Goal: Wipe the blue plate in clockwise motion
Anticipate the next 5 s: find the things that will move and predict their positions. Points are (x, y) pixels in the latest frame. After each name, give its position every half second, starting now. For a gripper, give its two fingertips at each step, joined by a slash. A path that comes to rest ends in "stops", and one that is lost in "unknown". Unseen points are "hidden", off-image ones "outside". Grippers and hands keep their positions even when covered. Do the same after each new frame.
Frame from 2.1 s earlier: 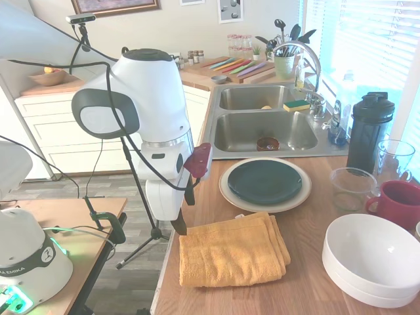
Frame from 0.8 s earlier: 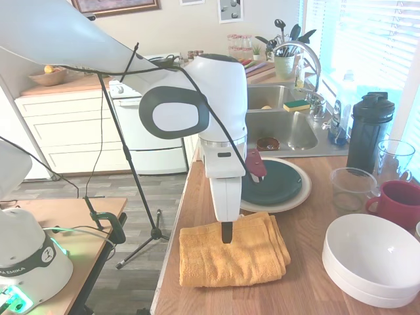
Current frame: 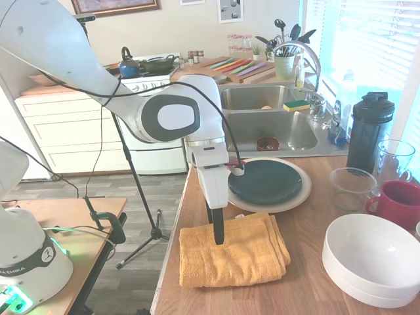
folded yellow towel: (234, 251) (236, 261) (238, 264) (239, 267) (240, 270) (238, 269) (236, 248) (238, 200) (256, 159) (268, 171) (260, 178)
gripper: (221, 240)/(216, 225) (223, 251)/(218, 239) (223, 253)/(218, 242) (221, 257)/(217, 248) (217, 259)/(216, 255) (216, 258)/(216, 257) (216, 228)/(216, 228) (222, 183)/(222, 183) (244, 139)/(244, 139) (263, 151)/(263, 151) (245, 172)/(245, 172)

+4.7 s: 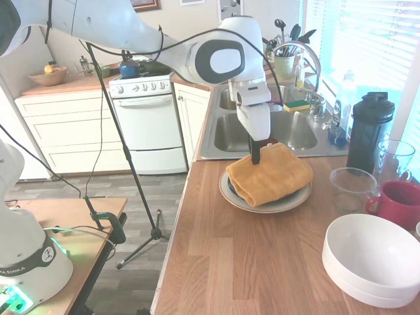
folded yellow towel: (269, 175) (253, 180) (257, 174) (266, 171) (284, 179) (272, 187) (249, 182) (255, 178) (269, 175) (285, 178) (289, 190)
gripper: (258, 158)/(258, 157) (238, 172)/(238, 172) (228, 162)/(228, 162) (252, 158)/(252, 158) (271, 167)/(271, 167) (258, 175)/(258, 175) (231, 172)/(231, 172) (228, 160)/(228, 160) (247, 153)/(247, 153) (273, 163)/(273, 163) (279, 174)/(279, 174)

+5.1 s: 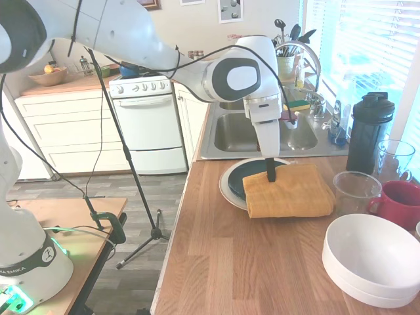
folded yellow towel: (289, 192) (259, 190) (254, 183) (249, 177) (250, 213) (245, 263) (243, 274) (240, 276) (239, 278) stops
gripper: (275, 176)/(275, 176) (244, 176)/(244, 176) (239, 162)/(239, 162) (239, 150)/(239, 150) (242, 186)/(242, 186) (231, 238)/(231, 238) (223, 255)/(223, 255) (215, 262)/(215, 262) (215, 260)/(215, 260) (215, 258)/(215, 258) (211, 256)/(213, 242)

